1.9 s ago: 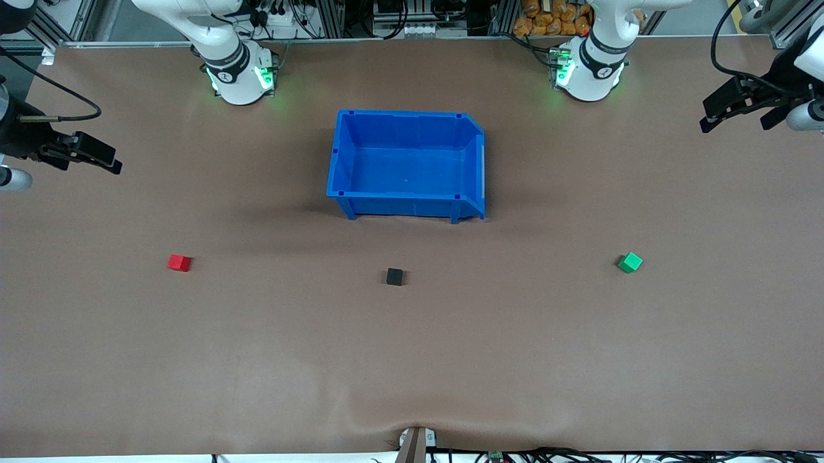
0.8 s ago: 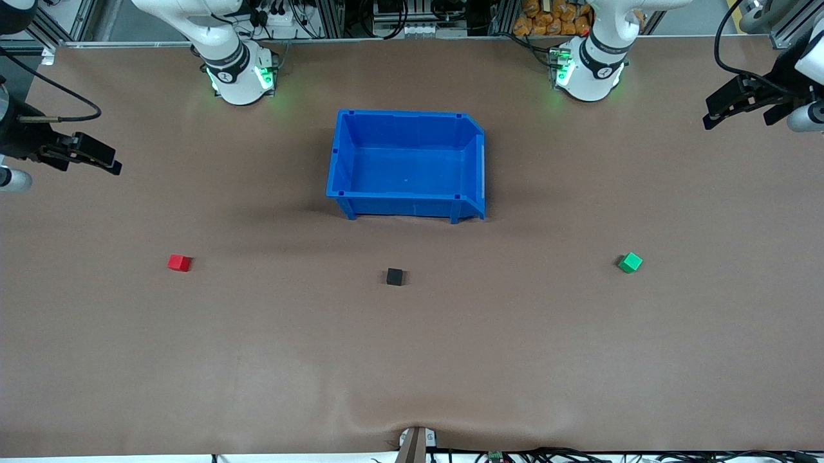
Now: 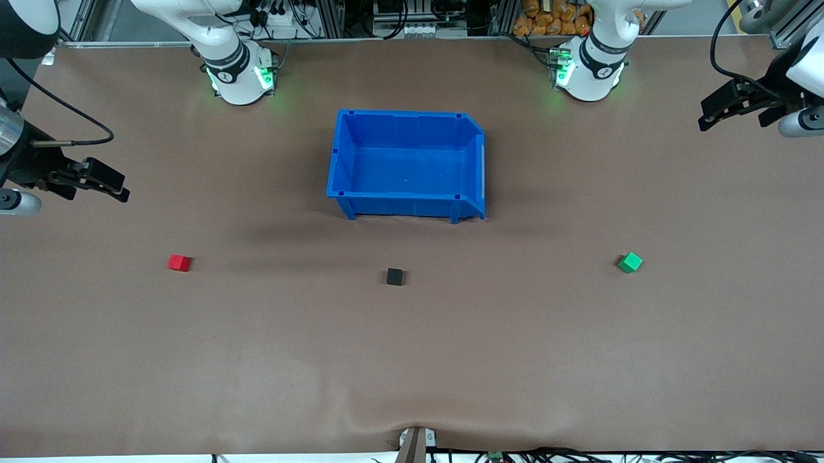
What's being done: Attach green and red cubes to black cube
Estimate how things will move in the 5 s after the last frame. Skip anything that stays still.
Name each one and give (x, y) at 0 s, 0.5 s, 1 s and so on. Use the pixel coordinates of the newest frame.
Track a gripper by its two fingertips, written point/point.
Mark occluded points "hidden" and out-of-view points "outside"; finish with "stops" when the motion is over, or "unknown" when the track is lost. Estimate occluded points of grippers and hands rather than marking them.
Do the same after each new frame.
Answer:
robot's left gripper: (706, 129)/(763, 124) (705, 130)/(762, 124) (703, 139)/(759, 133) (692, 163)/(743, 153) (695, 184)/(740, 169) (685, 205)/(722, 186) (661, 232)/(689, 208) (646, 255)/(668, 229) (636, 269)/(654, 243) (630, 274)/(647, 248) (633, 278)/(649, 252)
robot's right gripper: (76, 195)/(125, 197) (76, 202)/(125, 205) (75, 211)/(125, 214) (115, 270)/(157, 274) (124, 295)/(164, 291) (128, 285)/(166, 274) (138, 242)/(172, 239) (152, 242)/(185, 242) (153, 264)/(185, 264) (157, 264)/(189, 267) (168, 261)/(190, 263)

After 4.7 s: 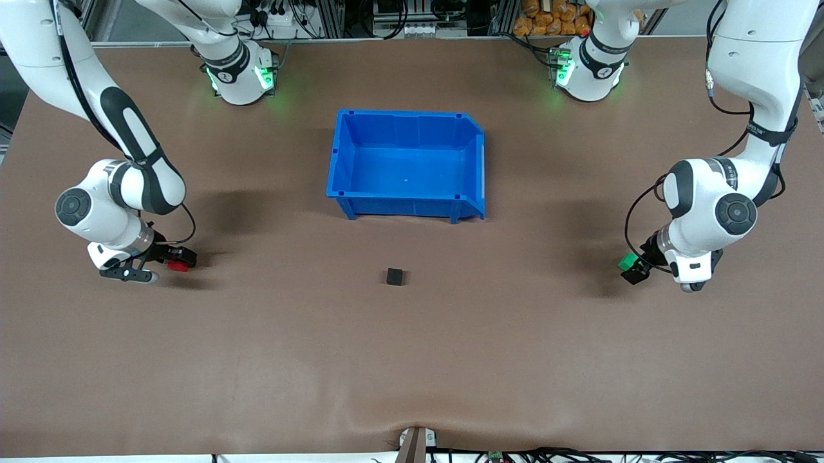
red cube: (179, 262) (174, 265) (168, 267) (171, 277) (177, 287) (186, 296) (191, 300) hidden hidden hidden hidden
green cube: (630, 262) (630, 262) (630, 262) (628, 263) (625, 266) (617, 275) (590, 282) (544, 286) (503, 286) (463, 285) (424, 284)
robot's left gripper: (630, 275)/(647, 249) (636, 278)/(651, 253) (633, 277)/(647, 254) (634, 272)/(641, 260) (631, 276)/(638, 265) (622, 287)/(627, 275) (603, 291)/(608, 278) (555, 290)/(558, 275) (485, 295)/(486, 280) (451, 292)/(453, 277) (431, 290)/(432, 276)
robot's right gripper: (162, 259)/(192, 263) (169, 263)/(186, 265) (165, 267)/(179, 266) (150, 281)/(164, 274) (173, 293)/(185, 281) (177, 305)/(185, 291) (194, 309)/(200, 294) (224, 316)/(226, 300) (255, 294)/(257, 278) (307, 291)/(311, 276) (335, 289)/(339, 275)

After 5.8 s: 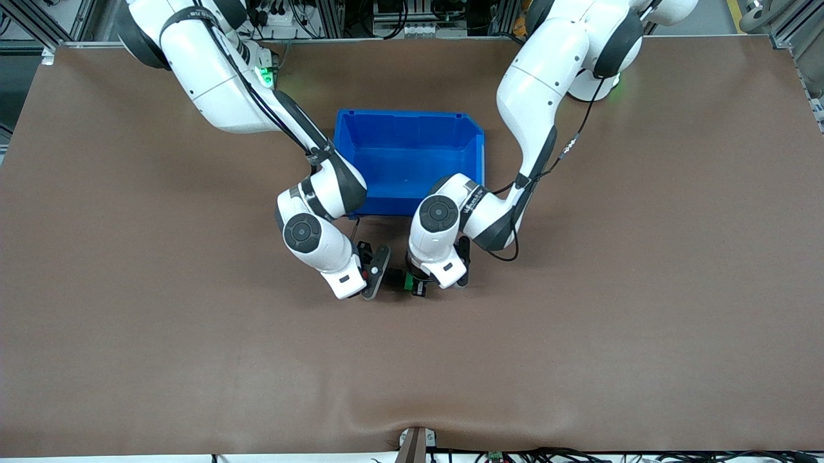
robot's left gripper: (419, 287)/(420, 273) (416, 288)/(417, 274) (410, 283)/(412, 270) (409, 288)/(412, 266) (410, 295)/(413, 262) (423, 299)/(423, 263) (459, 294)/(462, 253) (518, 265)/(536, 224) (605, 220)/(641, 187) (666, 191)/(719, 173) (701, 188)/(761, 180)
robot's right gripper: (365, 284)/(370, 270) (370, 286)/(375, 273) (371, 286)/(376, 273) (375, 283)/(381, 270) (374, 289)/(385, 263) (355, 303)/(371, 271) (287, 308)/(308, 276) (169, 301)/(201, 271) (69, 249)/(119, 229) (58, 191)/(109, 187) (57, 179)/(105, 179)

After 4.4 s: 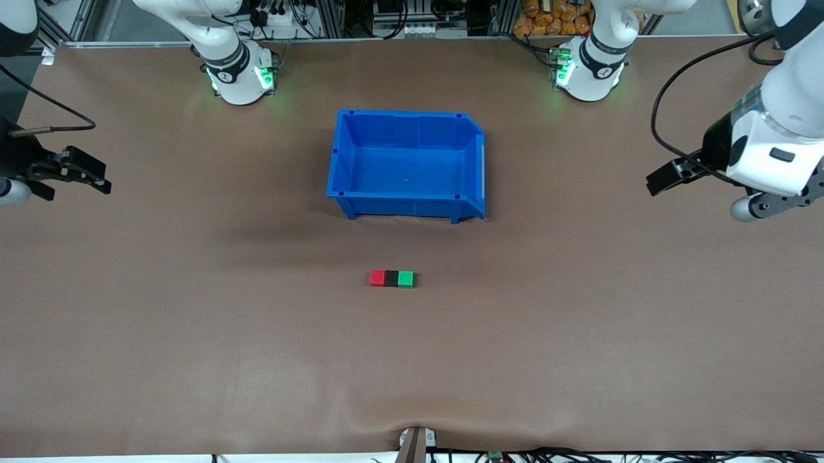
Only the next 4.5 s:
robot's left gripper: (659, 191)/(710, 172) (699, 189)/(758, 179) (731, 175)/(795, 169) (725, 165)/(787, 160) (721, 147)/(778, 143) (710, 123)/(767, 119) (701, 105)/(758, 102) (705, 104)/(765, 99) (714, 105)/(774, 99) (716, 105)/(776, 99)
robot's right gripper: (57, 195)/(108, 189) (57, 180)/(106, 180) (37, 170)/(86, 170) (40, 154)/(90, 154) (41, 149)/(90, 150) (40, 149)/(89, 150) (38, 151)/(88, 152) (39, 153)/(89, 153) (34, 152)/(84, 152) (33, 149)/(83, 150)

